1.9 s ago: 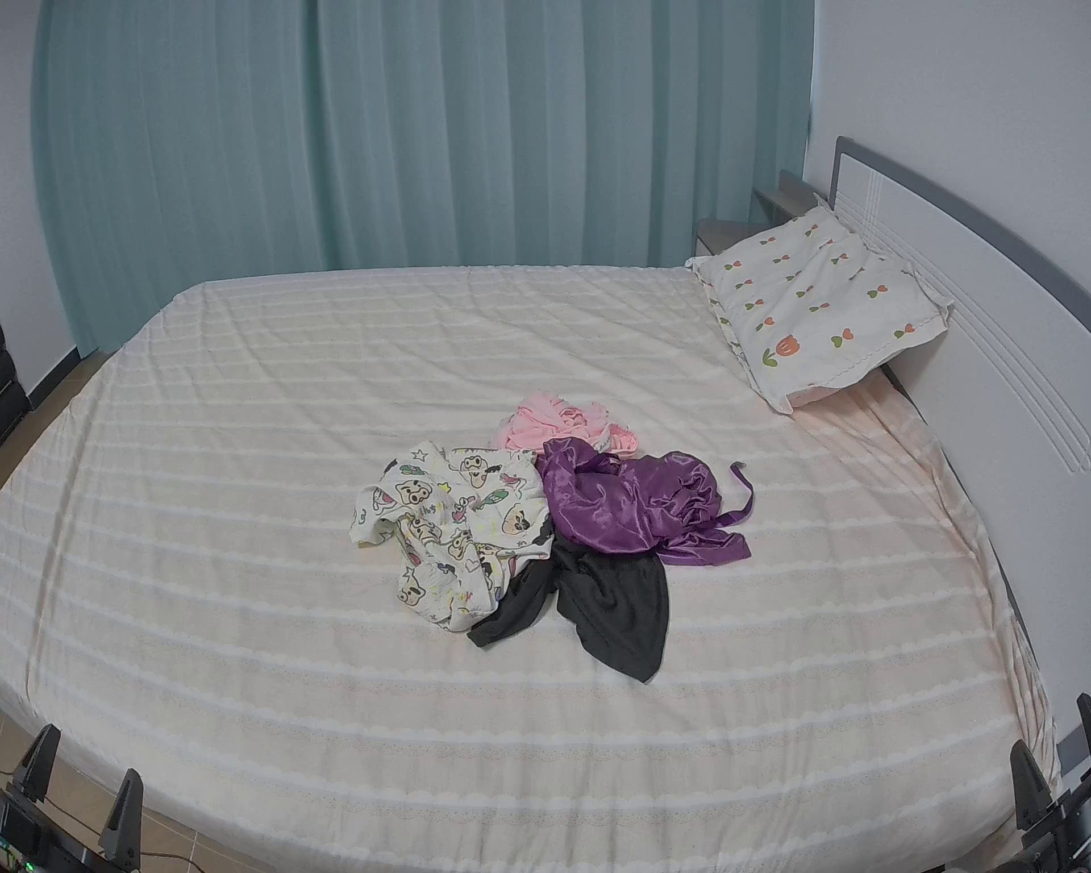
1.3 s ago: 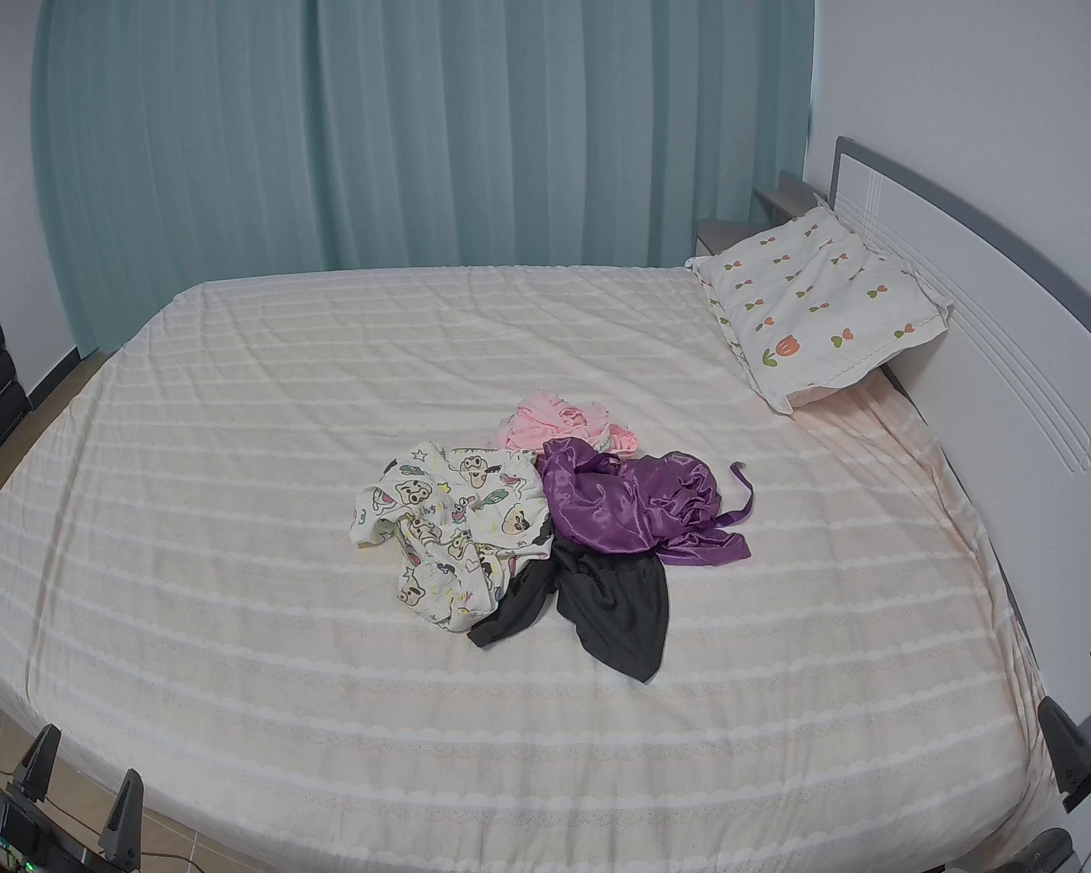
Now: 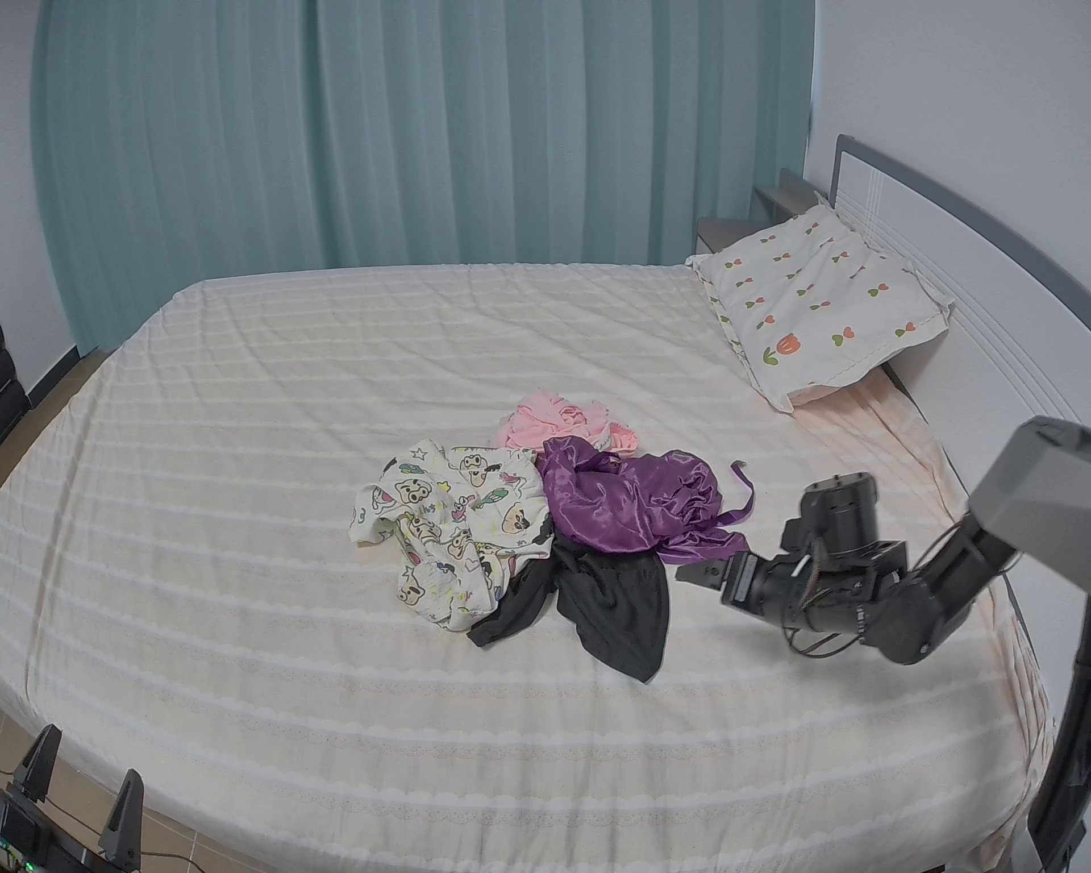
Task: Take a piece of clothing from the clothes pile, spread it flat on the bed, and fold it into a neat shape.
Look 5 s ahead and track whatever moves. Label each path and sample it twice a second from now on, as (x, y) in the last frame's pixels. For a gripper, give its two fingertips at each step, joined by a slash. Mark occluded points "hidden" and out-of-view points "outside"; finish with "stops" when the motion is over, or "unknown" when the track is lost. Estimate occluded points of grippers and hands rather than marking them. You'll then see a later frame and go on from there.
robot's left gripper: (56, 728)/(133, 771) (56, 728)/(133, 771) (56, 728)/(133, 772) (51, 727)/(126, 765) (32, 690)/(100, 734) (146, 654)/(218, 683) (297, 629)/(376, 616) (442, 635)/(517, 612) (470, 630)/(539, 605) (497, 626)/(502, 623) (482, 559)/(488, 555)
robot's right gripper: (683, 570)/(744, 597) (613, 614)/(675, 638) (592, 617)/(636, 632) (623, 629)/(626, 631) (632, 611)/(635, 614) (634, 611)/(637, 614) (634, 610)/(637, 613) (635, 610)/(638, 613) (635, 611)/(639, 614) (633, 597)/(636, 600) (639, 547)/(642, 550)

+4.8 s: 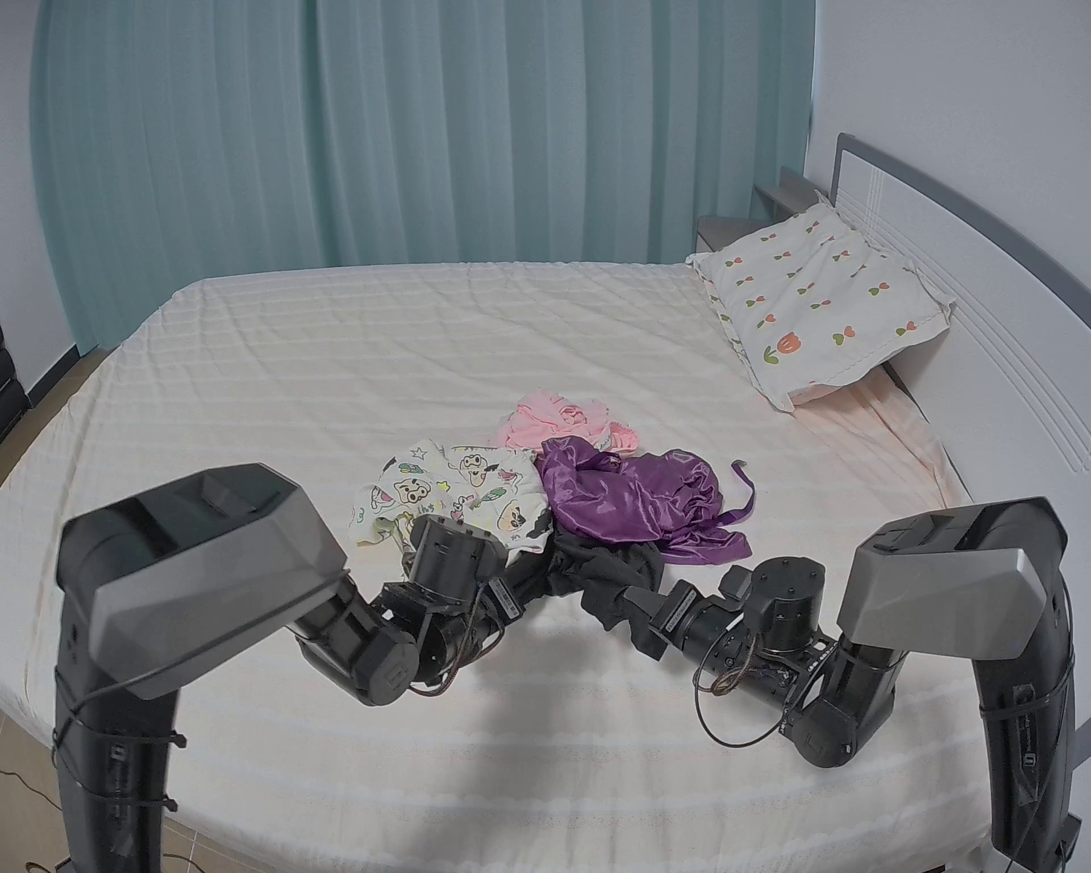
black t-shirt: (590, 573) (588, 567) (585, 562) (583, 556) (581, 552) (574, 552) (554, 564) (559, 555) (576, 559) (582, 554) (585, 559)
robot's left gripper: (487, 606)/(492, 603) (454, 454)/(460, 449) (396, 466)/(402, 459) (386, 528)/(392, 522) (385, 535)/(390, 529) (356, 508)/(361, 501) (335, 485)/(339, 478) (320, 471)/(325, 463) (314, 467)/(319, 460) (312, 451)/(316, 443) (307, 454)/(312, 446)
robot's right gripper: (632, 590)/(635, 593) (675, 422)/(677, 426) (726, 386)/(726, 391) (723, 422)/(724, 426) (723, 438)/(724, 442) (717, 440)/(718, 444) (682, 424)/(685, 428) (665, 386)/(668, 390) (670, 381)/(673, 385) (682, 359)/(685, 364) (705, 372)/(708, 376)

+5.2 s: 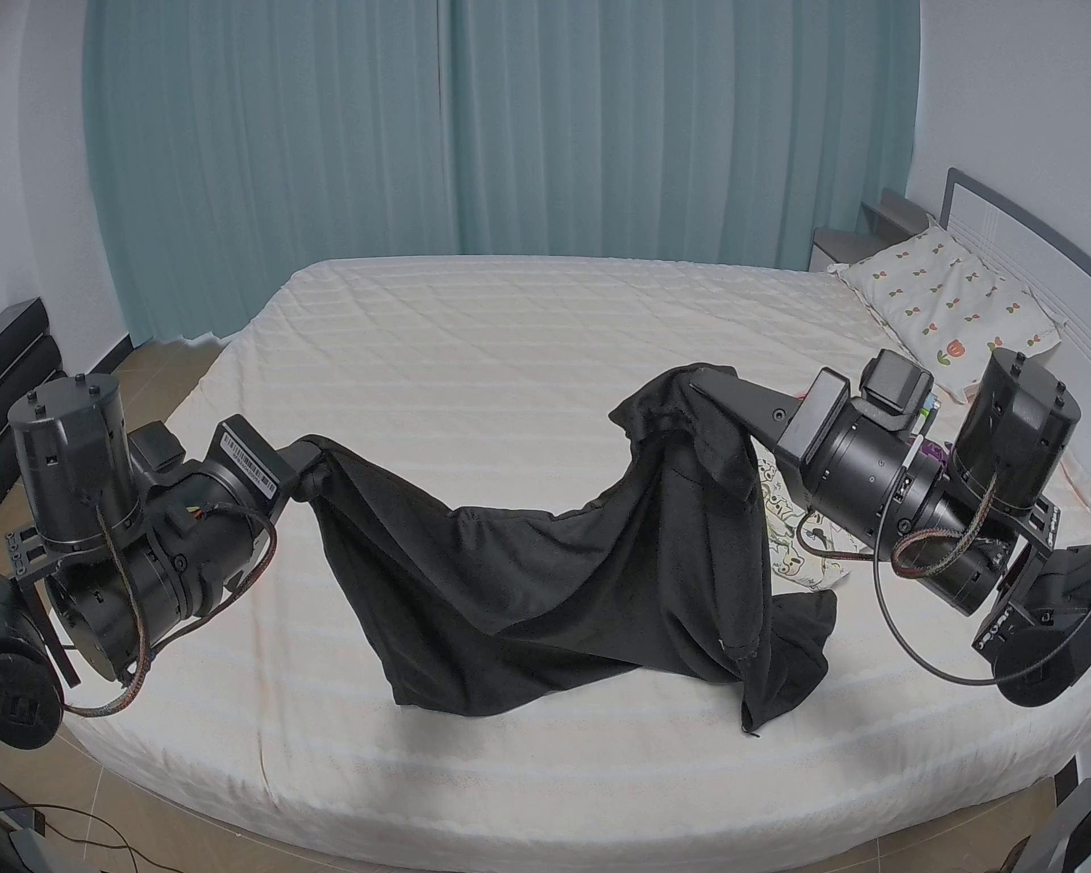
black t-shirt: (586, 563) (586, 564) (598, 569) (600, 587) (590, 576) (651, 508) (617, 549) (599, 553) (590, 580) (590, 622) (588, 661)
robot's left gripper: (309, 459)/(313, 451) (311, 461)/(315, 454) (305, 474)/(309, 467) (301, 498)/(306, 491) (296, 510)/(301, 503) (259, 417)/(263, 409) (288, 430)/(293, 422) (341, 441)/(347, 435) (379, 432)/(384, 426) (405, 456)/(410, 451) (383, 498)/(429, 447)
robot's right gripper: (705, 374)/(707, 378) (704, 377)/(706, 382) (710, 383)/(713, 388) (732, 409)/(735, 413) (781, 445)/(781, 449) (946, 187)/(942, 196) (805, 130)/(806, 137) (737, 213)/(739, 218) (731, 272)/(733, 277) (719, 333)/(722, 336) (683, 383)/(729, 427)

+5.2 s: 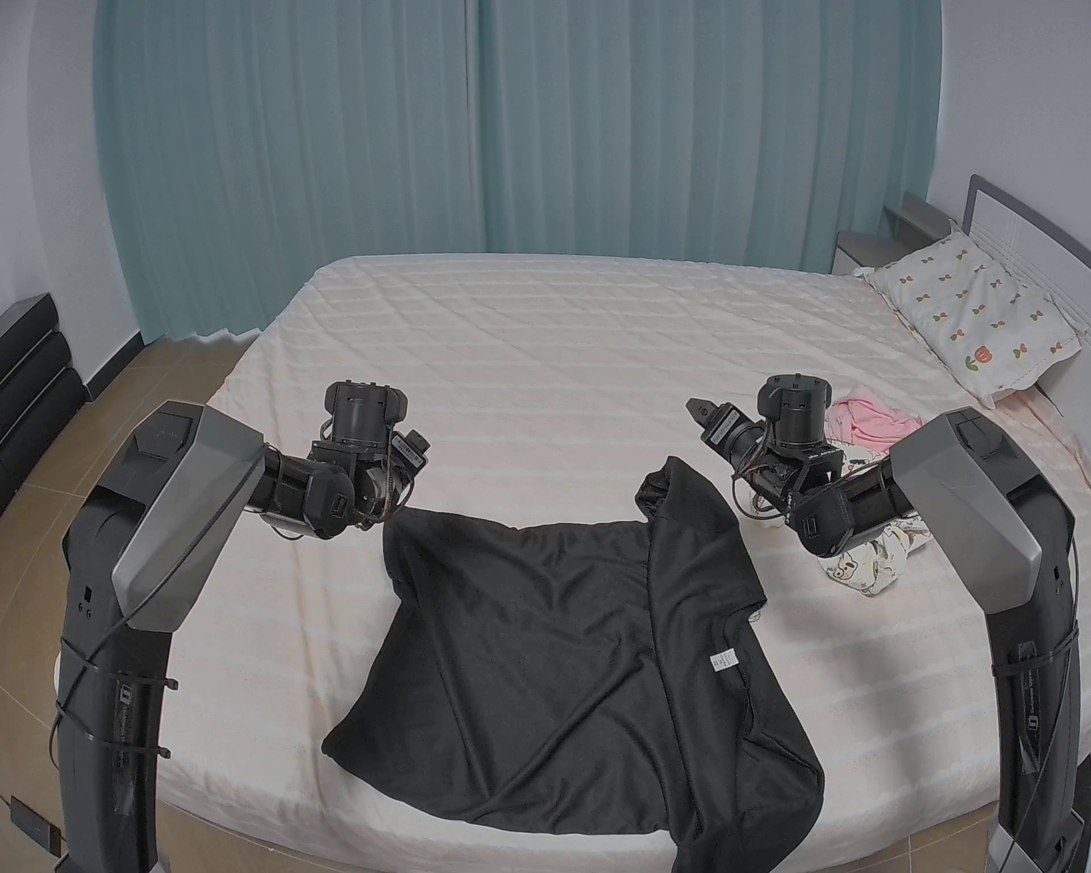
black t-shirt: (586, 675) (586, 675) (586, 675) (586, 675) (588, 673) (603, 665) (603, 665) (603, 667) (603, 664) (603, 652) (602, 640)
robot's left gripper: (373, 502)/(421, 448) (357, 539)/(410, 494) (362, 546)/(410, 508) (374, 530)/(377, 527) (367, 520)/(370, 518) (360, 516)/(363, 513) (354, 514)/(357, 511) (347, 522)/(364, 506) (323, 545)/(370, 498) (313, 615)/(362, 561) (318, 683)/(371, 627)
robot's right gripper: (695, 404)/(745, 446) (711, 482)/(762, 520) (725, 513)/(775, 551) (723, 525)/(771, 562) (738, 538)/(741, 540) (779, 470)/(781, 472) (794, 495)/(796, 498) (783, 513)/(800, 526) (767, 498)/(812, 537) (786, 529)/(832, 571) (799, 605)/(844, 646)

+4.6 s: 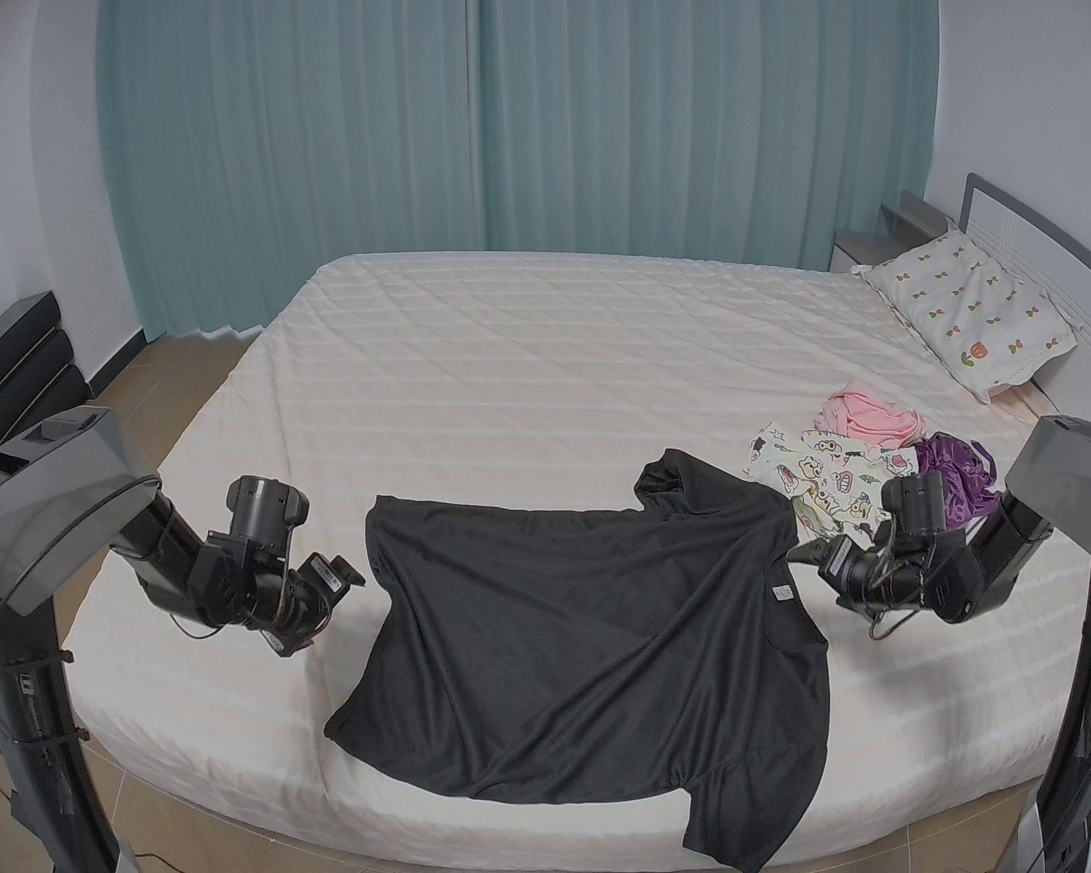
black t-shirt: (603, 650) (601, 638) (599, 626) (596, 621) (593, 624) (593, 624) (593, 624) (595, 625) (599, 633) (601, 642) (596, 657)
robot's left gripper: (311, 637)/(361, 582) (322, 684)/(375, 629) (329, 699)/(389, 656) (333, 732)/(337, 731) (303, 750)/(307, 749) (307, 755)/(311, 753) (311, 756)/(315, 754) (311, 757)/(315, 755) (307, 768)/(311, 767) (286, 780)/(328, 769) (271, 746)/(341, 716)
robot's right gripper: (791, 554)/(837, 596) (797, 613)/(842, 653) (790, 626)/(837, 665) (777, 679)/(832, 701) (757, 701)/(816, 714) (755, 696)/(817, 704) (778, 701)/(839, 704) (802, 712)/(817, 712) (848, 734)/(852, 734) (828, 742)/(875, 734) (820, 662)/(871, 684)

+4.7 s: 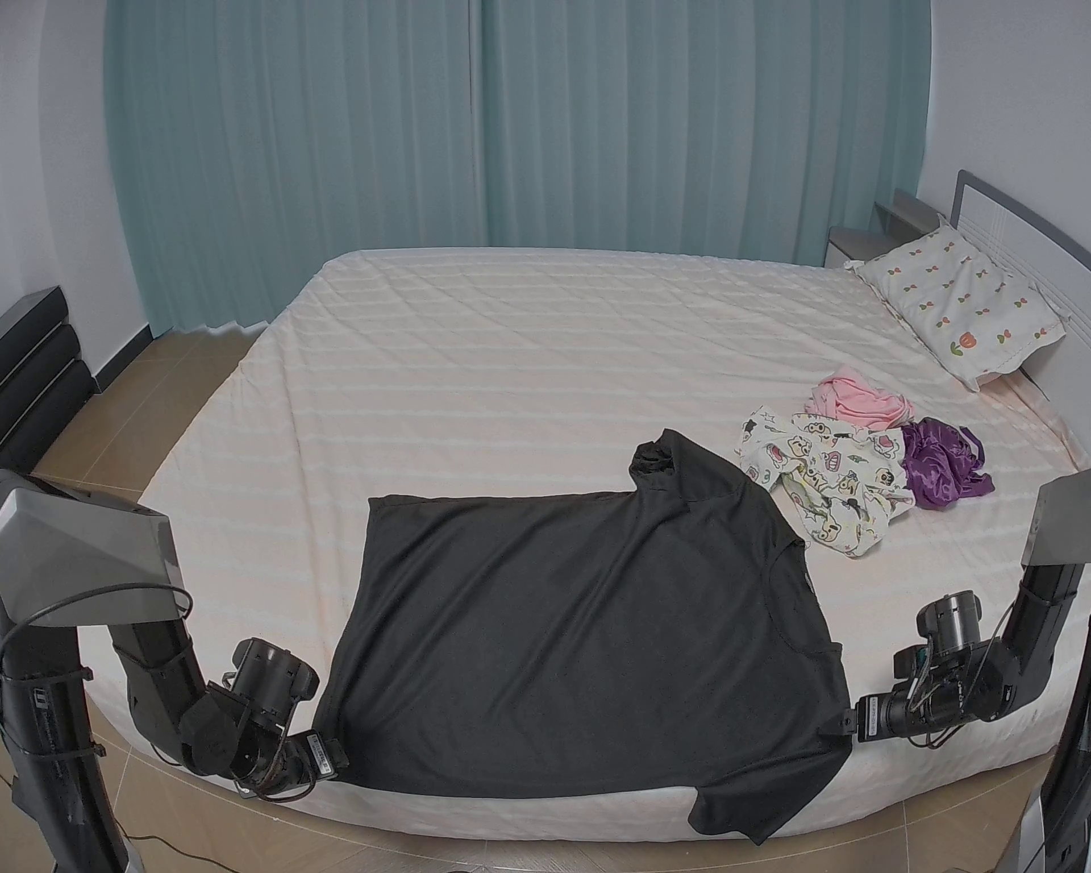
black t-shirt: (600, 645) (593, 666) (586, 687) (588, 698) (598, 702) stops
robot's left gripper: (270, 782)/(342, 762) (278, 715)/(340, 672) (283, 701)/(343, 653) (286, 703)/(344, 656) (288, 693)/(346, 645) (323, 618)/(377, 569) (343, 568)/(395, 527) (363, 547)/(367, 544) (341, 527)/(344, 525) (316, 552)/(358, 507) (315, 564)/(356, 514)
robot's right gripper: (824, 726)/(884, 720) (807, 634)/(851, 669) (795, 634)/(840, 669) (792, 643)/(837, 677) (790, 644)/(835, 677) (785, 651)/(832, 684) (775, 649)/(822, 679) (768, 645)/(815, 675) (754, 536)/(805, 569) (711, 475)/(764, 505) (705, 489)/(757, 513)

